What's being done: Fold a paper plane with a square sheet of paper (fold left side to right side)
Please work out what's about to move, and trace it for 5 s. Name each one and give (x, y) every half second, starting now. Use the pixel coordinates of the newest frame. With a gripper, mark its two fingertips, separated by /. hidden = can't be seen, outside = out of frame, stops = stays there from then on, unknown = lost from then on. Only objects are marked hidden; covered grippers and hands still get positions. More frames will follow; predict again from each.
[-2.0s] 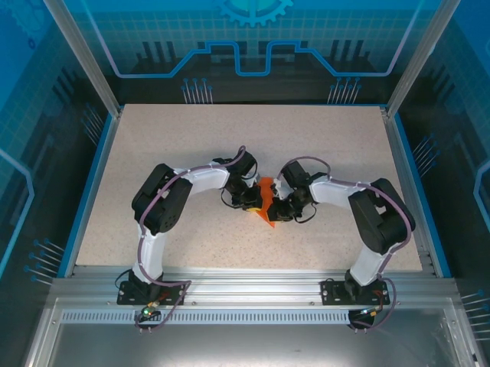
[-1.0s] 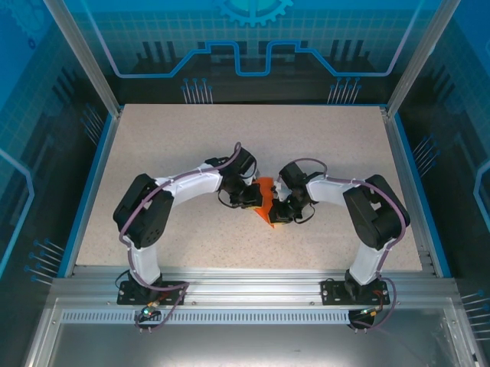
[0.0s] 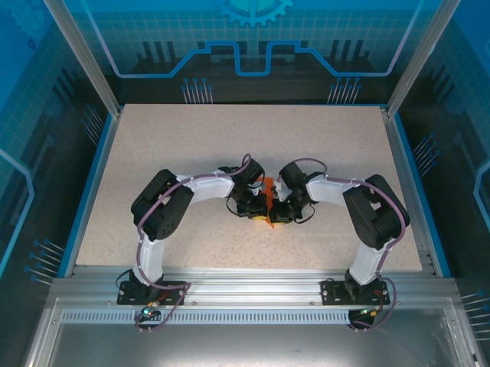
robot's left gripper: (263, 218)/(265, 218) (262, 217)/(263, 217) (255, 209)/(256, 208) (243, 200)/(244, 200) (242, 189)/(243, 189) (258, 209)/(259, 209) stops

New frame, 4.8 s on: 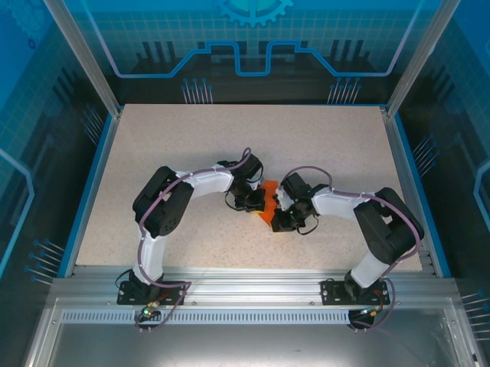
orange paper sheet: (265, 202) (265, 202) (267, 206) (269, 208) (269, 208) (269, 209) (265, 197) (266, 193) (261, 185) (255, 180) (256, 196)
robot's left gripper: (260, 212)/(261, 212) (251, 205)/(253, 205) (241, 199)/(243, 198) (231, 199)/(240, 195) (252, 208)/(262, 204) (259, 204)/(262, 203) (252, 193)/(253, 193) (255, 186)/(256, 186) (259, 172)/(260, 171) (255, 169)/(256, 169) (255, 182)/(256, 182)
robot's right gripper: (274, 231)/(275, 231) (275, 232)/(276, 232) (279, 238)/(281, 238) (277, 219)/(288, 217) (281, 219)/(291, 217) (285, 214)/(295, 212) (275, 215)/(285, 209) (276, 206)/(294, 194) (287, 201)/(308, 192) (286, 202)/(307, 194) (276, 208)/(292, 199)

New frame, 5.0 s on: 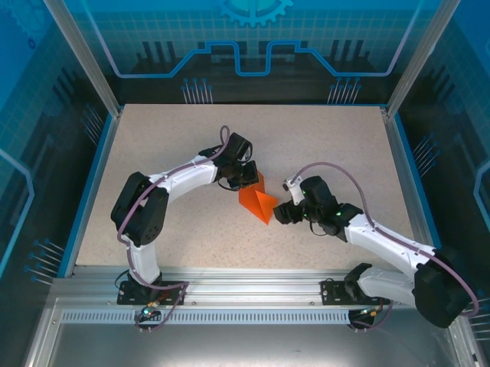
robot's left gripper: (255, 182)/(256, 182) (256, 182)/(256, 182) (255, 184)/(256, 183) (245, 185)/(253, 181) (235, 185)/(245, 180) (231, 197)/(239, 194) (241, 200)/(248, 196) stops
robot's right gripper: (276, 208)/(292, 199) (265, 216)/(277, 206) (258, 211)/(267, 204) (263, 211)/(265, 209) (263, 213)/(263, 212) (258, 206)/(258, 206) (258, 208)/(258, 208) (258, 209)/(258, 209) (258, 206)/(266, 203) (255, 209)/(264, 204) (259, 209)/(262, 207)

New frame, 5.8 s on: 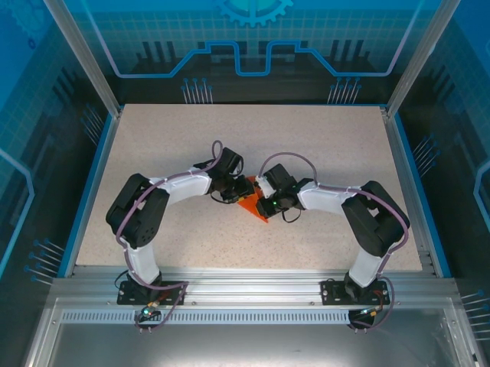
robot's right gripper: (260, 210)/(261, 209) (258, 210)/(261, 208) (262, 194)/(268, 194) (257, 196)/(262, 196) (257, 197)/(259, 198) (261, 197)/(261, 197) (262, 197)/(262, 197) (264, 195)/(264, 195) stops

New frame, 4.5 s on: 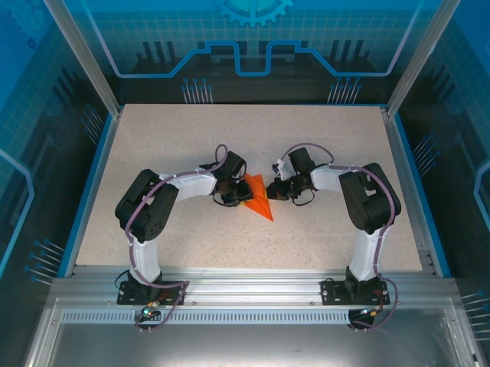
robot's left gripper: (245, 201)/(250, 200) (245, 201)/(250, 200) (245, 201)/(250, 199) (257, 188)/(261, 186) (257, 193)/(262, 191) (256, 195)/(260, 193) stops
robot's right gripper: (266, 197)/(266, 197) (266, 197)/(266, 197) (266, 197)/(266, 197) (266, 197)/(266, 197) (266, 197)/(266, 197) (265, 196)/(269, 196) (262, 203)/(266, 203) (262, 210)/(265, 210) (265, 214)/(268, 214) (266, 217)/(269, 217) (269, 221)/(271, 222)

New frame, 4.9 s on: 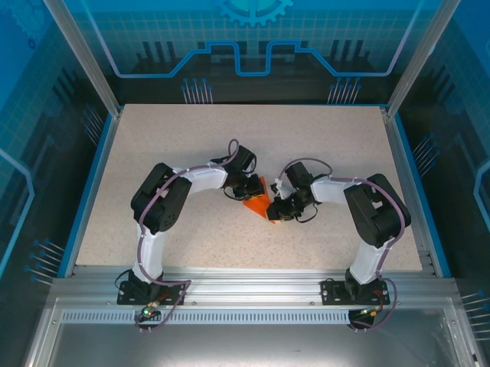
robot's left gripper: (257, 196)/(261, 195) (258, 197)/(262, 196) (258, 197)/(262, 196) (258, 197)/(262, 196) (254, 194)/(258, 192) (246, 184)/(250, 182) (229, 171)/(234, 168) (255, 190)/(260, 188) stops
robot's right gripper: (268, 220)/(271, 220) (272, 227)/(274, 227) (274, 222)/(276, 222) (268, 218)/(270, 218) (269, 219)/(271, 219) (269, 219)/(271, 219) (269, 219)/(271, 219) (269, 219)/(271, 219) (270, 219)/(272, 219) (269, 211)/(270, 211) (255, 202)/(256, 203)

